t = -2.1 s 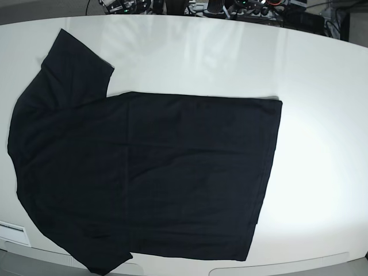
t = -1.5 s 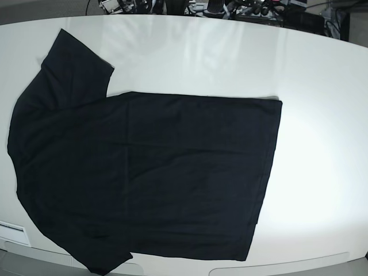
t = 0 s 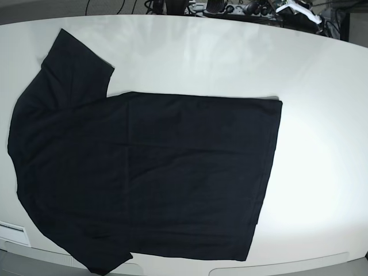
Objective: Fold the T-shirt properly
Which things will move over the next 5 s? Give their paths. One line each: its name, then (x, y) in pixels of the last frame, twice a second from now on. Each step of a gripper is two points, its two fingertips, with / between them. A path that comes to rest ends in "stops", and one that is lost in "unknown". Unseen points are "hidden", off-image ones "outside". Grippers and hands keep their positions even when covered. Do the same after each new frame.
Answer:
black T-shirt: (133, 164) (133, 164) (133, 165) (133, 165) (133, 165) (133, 165) (135, 165) (143, 154) (140, 134) (136, 126) (137, 142)
robot's left gripper: (273, 17)/(273, 16) (279, 87)/(279, 86) (267, 108)/(265, 86) (256, 118)/(256, 97) (248, 107)/(248, 106) (248, 107)/(248, 106) (249, 109)/(249, 108) (264, 101)/(264, 101) (264, 68)/(264, 68) (265, 77)/(265, 76) (261, 120)/(260, 120)
robot's right gripper: outside (90, 66)/(89, 66) (71, 70)/(70, 71) (73, 70)/(72, 71) (67, 77)/(56, 82) (68, 77)/(51, 85) (53, 85)/(52, 86) (48, 83)/(47, 83) (40, 42)/(38, 43) (29, 36)/(27, 37) (38, 110)/(36, 110)

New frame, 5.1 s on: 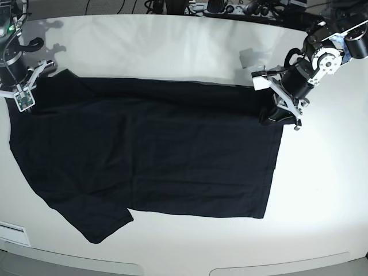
black T-shirt: (137, 147) (137, 152) (137, 153) (137, 153) (137, 148) (138, 142) (139, 130) (141, 95) (139, 91) stops
robot's left gripper: (260, 127)/(260, 126) (254, 136)/(253, 136) (261, 148)/(261, 148) (238, 137)/(238, 137) (237, 141)/(237, 141) (227, 145)/(227, 145) (240, 112)/(239, 112) (245, 65)/(245, 65) (253, 75)/(253, 75) (265, 105)/(265, 105) (313, 170)/(313, 170)
robot's right gripper: (35, 115)/(33, 115) (30, 130)/(28, 131) (34, 134)/(32, 134) (34, 131)/(29, 132) (34, 132)/(33, 132) (47, 117)/(46, 117) (47, 84)/(47, 85) (43, 51)/(42, 52) (39, 42)/(39, 42) (28, 67)/(22, 69) (26, 78)/(13, 82)

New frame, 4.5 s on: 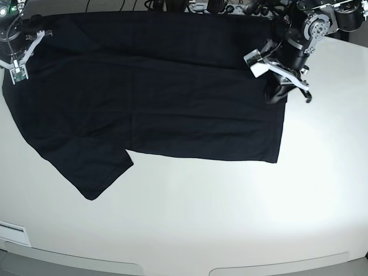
robot's left gripper: (270, 113)/(270, 112) (314, 169)/(313, 169) (298, 153)/(285, 152) (282, 157)/(269, 156) (251, 146)/(250, 146) (250, 146)/(248, 145) (249, 145)/(248, 145) (248, 145)/(247, 144) (247, 146)/(246, 145) (254, 162)/(253, 162) (248, 151)/(246, 150)
robot's right gripper: (26, 70)/(20, 72) (27, 78)/(13, 82) (28, 78)/(12, 83) (28, 79)/(12, 84) (32, 98)/(15, 103) (37, 153)/(23, 152) (56, 169)/(47, 164) (60, 163)/(59, 163) (55, 183)/(54, 183) (51, 169)/(39, 173) (61, 166)/(48, 165)

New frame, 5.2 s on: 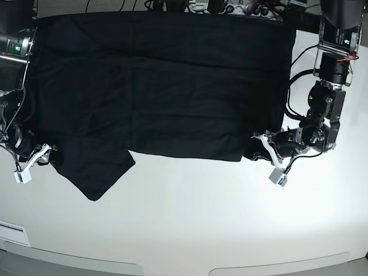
black T-shirt: (143, 90) (144, 90) (144, 90) (147, 86) (152, 79) (151, 70) (148, 62) (147, 61) (147, 61) (147, 62) (145, 79)
robot's left gripper: (248, 150)/(246, 150) (247, 150)/(246, 149) (248, 156)/(247, 155) (258, 165)/(256, 165) (271, 158)/(271, 157) (276, 120)/(275, 119) (276, 87)/(275, 86) (274, 74)/(269, 57) (266, 65)/(266, 65) (257, 46)/(257, 45) (243, 72)/(243, 72)
robot's right gripper: (63, 166)/(50, 165) (72, 158)/(60, 159) (66, 166)/(65, 166) (55, 175)/(54, 176) (38, 140)/(37, 141) (42, 102)/(41, 103) (44, 90)/(42, 90) (47, 84)/(33, 94) (48, 99)/(47, 99) (66, 79)/(65, 79) (65, 83)/(64, 84)

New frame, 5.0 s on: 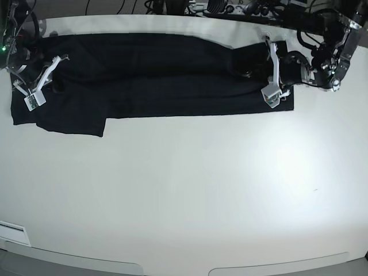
black T-shirt: (145, 79) (138, 100) (140, 100) (142, 100) (143, 100) (143, 100) (143, 101) (153, 100) (151, 104) (143, 107) (129, 107)
robot's left gripper: (243, 72)/(243, 72) (244, 104)/(244, 104) (270, 116)/(269, 115) (334, 146)/(319, 145) (303, 124)/(295, 129) (271, 121)/(263, 124) (274, 129)/(273, 130) (283, 134)/(282, 135) (280, 147)/(279, 147) (255, 163)/(253, 161) (216, 142)/(214, 140)
robot's right gripper: (65, 83)/(64, 84) (55, 121)/(54, 122) (64, 121)/(61, 122) (64, 118)/(60, 120) (64, 118)/(60, 119) (64, 119)/(60, 120) (66, 123)/(62, 125) (66, 96)/(65, 96) (67, 94)/(66, 94) (66, 97)/(65, 98) (65, 98)/(64, 98)

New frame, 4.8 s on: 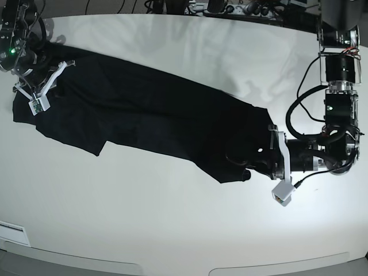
black T-shirt: (136, 108) (122, 105) (113, 104) (116, 105) (116, 105) (116, 105) (116, 105) (117, 106) (122, 108) (119, 107) (89, 112)
robot's left gripper: (235, 163)/(234, 161) (198, 132)/(197, 129) (179, 136)/(175, 130) (193, 157)/(185, 142) (177, 129)/(177, 129) (184, 122)/(184, 122) (186, 124)/(186, 123) (186, 124)/(186, 123) (186, 123)/(186, 123) (189, 150)/(189, 150) (206, 160)/(201, 155)
robot's right gripper: (65, 98)/(64, 98) (65, 97)/(64, 98) (66, 96)/(65, 96) (71, 94)/(61, 98) (72, 95)/(62, 99) (54, 134)/(38, 138) (24, 99)/(13, 95) (35, 87)/(28, 84) (58, 95)/(52, 93) (47, 98)/(45, 98) (5, 122)/(1, 123)

